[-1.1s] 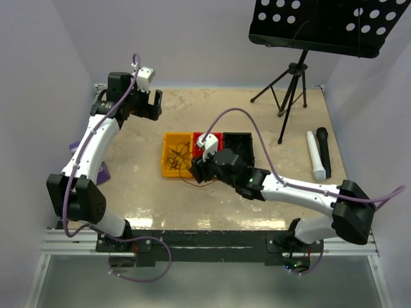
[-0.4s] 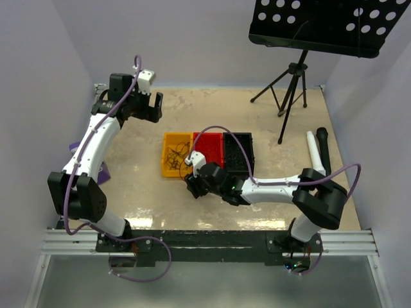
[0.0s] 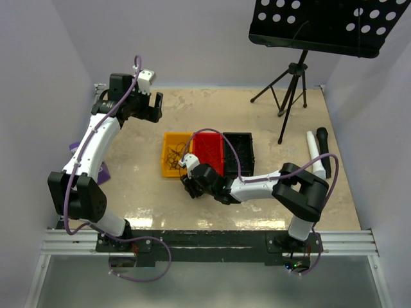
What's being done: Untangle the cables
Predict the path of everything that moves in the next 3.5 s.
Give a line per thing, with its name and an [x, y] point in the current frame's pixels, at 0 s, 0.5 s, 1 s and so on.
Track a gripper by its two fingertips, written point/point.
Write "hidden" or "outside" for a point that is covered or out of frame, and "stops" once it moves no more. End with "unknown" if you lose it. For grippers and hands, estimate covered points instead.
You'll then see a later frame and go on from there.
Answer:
thin red cable: [194, 171] [193, 171] [203, 153] [207, 152] [207, 156] stops
robot's right gripper: [186, 188]/[191, 183] [186, 182]/[186, 182] [204, 147]/[204, 147] [201, 152]/[201, 152] [204, 149]/[204, 149] [200, 149]/[209, 146] [199, 134]/[220, 128] [217, 119]/[241, 113]

